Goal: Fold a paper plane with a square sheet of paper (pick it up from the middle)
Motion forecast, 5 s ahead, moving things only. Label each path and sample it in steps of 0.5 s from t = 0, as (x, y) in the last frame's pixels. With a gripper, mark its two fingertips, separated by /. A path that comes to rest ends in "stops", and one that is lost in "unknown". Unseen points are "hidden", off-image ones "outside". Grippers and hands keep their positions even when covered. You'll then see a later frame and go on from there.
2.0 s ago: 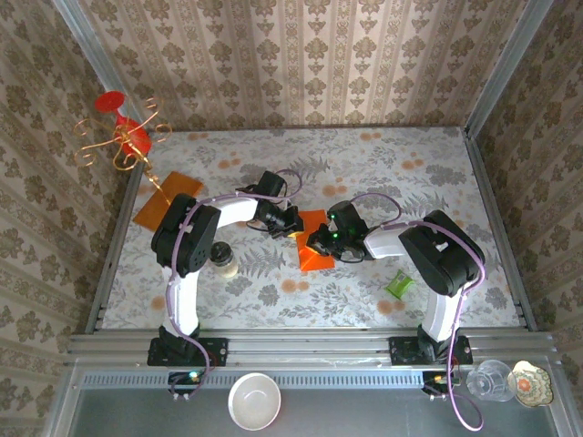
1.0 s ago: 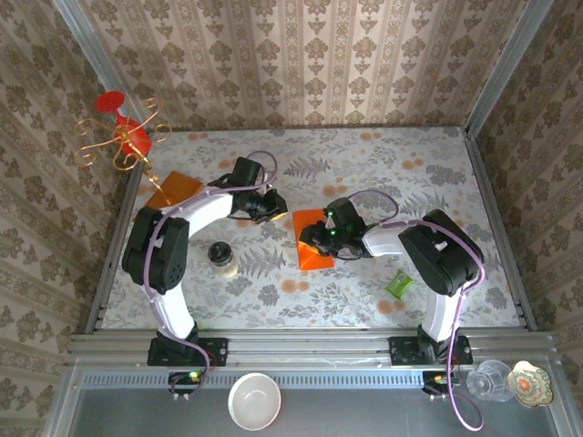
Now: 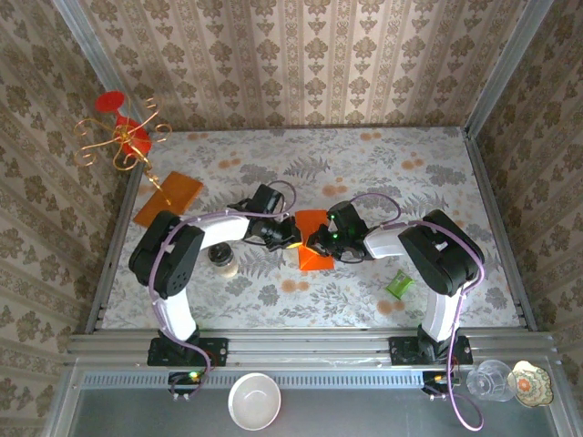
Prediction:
robot's left gripper: (300, 242)/(301, 242) (302, 242)/(302, 241) (300, 244)/(300, 243) (300, 244)/(300, 243) (306, 252)/(306, 252) (309, 259)/(310, 258) (311, 258)/(311, 258) (301, 267)/(301, 267) (296, 259)/(296, 258) (306, 259)/(307, 259) (305, 261)/(305, 261)
robot's right gripper: (308, 245)/(309, 245) (308, 245)/(309, 245) (310, 245)/(310, 245) (316, 248)/(316, 249) (316, 248)/(316, 249) (316, 248)/(316, 248) (316, 248)/(316, 248) stops

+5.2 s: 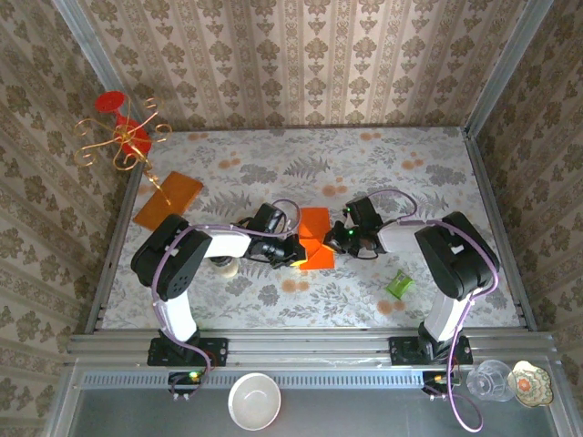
orange paper sheet: (315, 239) (315, 239) (314, 240) (314, 240) (314, 241) (315, 241) (318, 239) (320, 238) (319, 236) (317, 226) (312, 208)
robot's left gripper: (305, 261)/(305, 261) (304, 261)/(305, 261) (294, 241)/(301, 237) (285, 243)/(295, 236) (292, 245)/(302, 239) (306, 244)/(313, 240) (301, 244)/(307, 241) (301, 247)/(304, 245) (301, 247)/(304, 246) (286, 227)/(299, 216) (304, 216)/(309, 207)
robot's right gripper: (326, 242)/(327, 243) (343, 231)/(344, 231) (341, 238)/(348, 243) (321, 246)/(328, 251) (317, 246)/(324, 251) (318, 246)/(324, 251) (319, 245)/(325, 250) (318, 244)/(325, 249) (316, 245)/(318, 246) (315, 220)/(316, 220) (312, 208)/(312, 208)

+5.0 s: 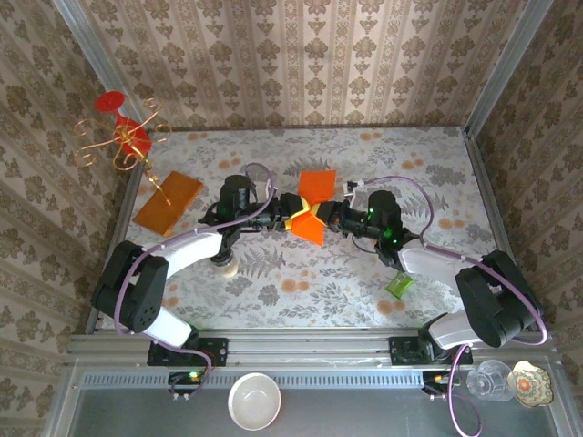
orange paper sheet: (312, 207) (314, 204) (290, 213) (277, 230) (282, 244) (282, 244) (284, 244) (300, 246) (319, 248) stops
robot's left gripper: (304, 216)/(309, 207) (305, 210)/(306, 209) (287, 215)/(289, 215) (276, 237)/(278, 238) (285, 245)/(301, 246) (260, 214)/(278, 211) (250, 221)/(266, 215) (248, 222)/(265, 216) (281, 236)/(295, 232) (299, 260)/(309, 256) (301, 265)/(311, 261)
robot's right gripper: (312, 208)/(312, 208) (320, 205)/(324, 211) (354, 204)/(369, 215) (362, 216)/(379, 228) (361, 220)/(377, 232) (302, 241)/(317, 245) (278, 245)/(292, 249) (286, 250)/(300, 253) (322, 246)/(336, 249) stops

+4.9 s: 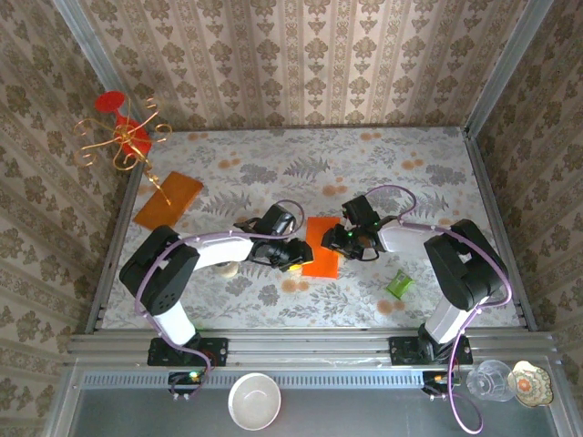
orange paper sheet: (322, 247) (322, 247) (322, 245) (323, 244) (325, 245) (325, 240) (322, 237) (318, 232) stops
robot's left gripper: (301, 264)/(311, 260) (304, 267)/(313, 263) (311, 255)/(317, 251) (312, 252)/(317, 249) (311, 252)/(314, 249) (314, 246)/(314, 246) (309, 239)/(310, 238) stops
robot's right gripper: (326, 244)/(336, 249) (326, 244)/(336, 249) (326, 244)/(337, 249) (327, 243)/(337, 249) (328, 243)/(339, 248) (330, 229)/(348, 236) (321, 237)/(347, 229) (309, 264)/(329, 246) (308, 261)/(324, 243) (314, 250)/(324, 241) (315, 253)/(317, 250)

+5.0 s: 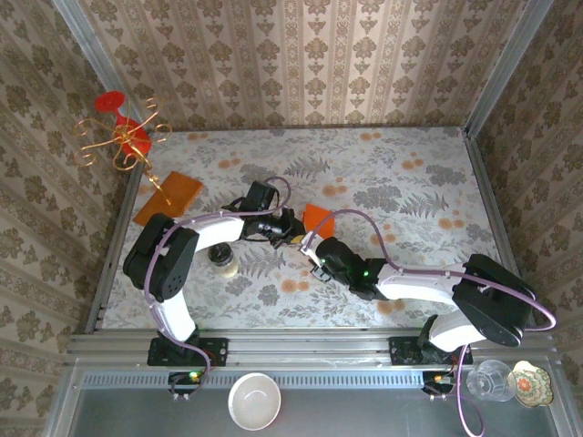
orange paper sheet: (318, 232) (311, 238) stops
robot's left gripper: (307, 235)/(307, 235) (290, 230)/(296, 224) (306, 226)/(311, 223) (306, 237)/(309, 236) (306, 238)/(309, 237) (306, 236)/(309, 235) (305, 233)/(308, 232) (306, 233)/(308, 233) (306, 233)/(307, 233) (302, 230)/(307, 228) (293, 229)/(299, 227)
robot's right gripper: (315, 253)/(317, 251) (313, 258)/(314, 258) (316, 261)/(317, 261) (319, 263)/(319, 263) (322, 256)/(323, 256) (326, 254)/(327, 254) stops

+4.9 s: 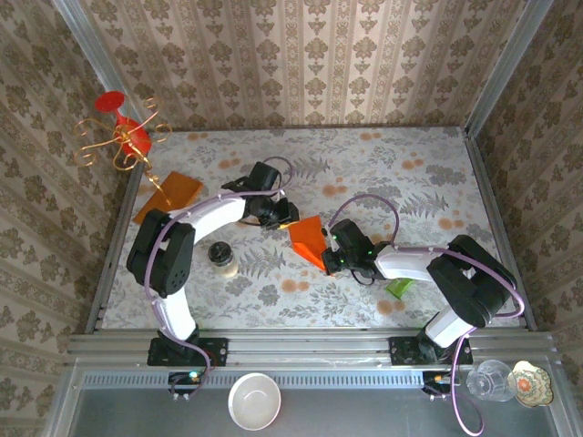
robot's left gripper: (291, 223)/(297, 220) (305, 243)/(308, 241) (309, 248)/(311, 247) (307, 252)/(308, 251) (305, 254)/(307, 253) stops
robot's right gripper: (327, 255)/(327, 255) (327, 255)/(327, 255) (327, 255)/(327, 255) (327, 255)/(327, 255) (327, 255)/(328, 255) (327, 256)/(331, 255) (325, 246)/(330, 246) (315, 256)/(316, 256) (318, 264)/(319, 263) (319, 264)/(320, 264) (318, 256)/(319, 256)

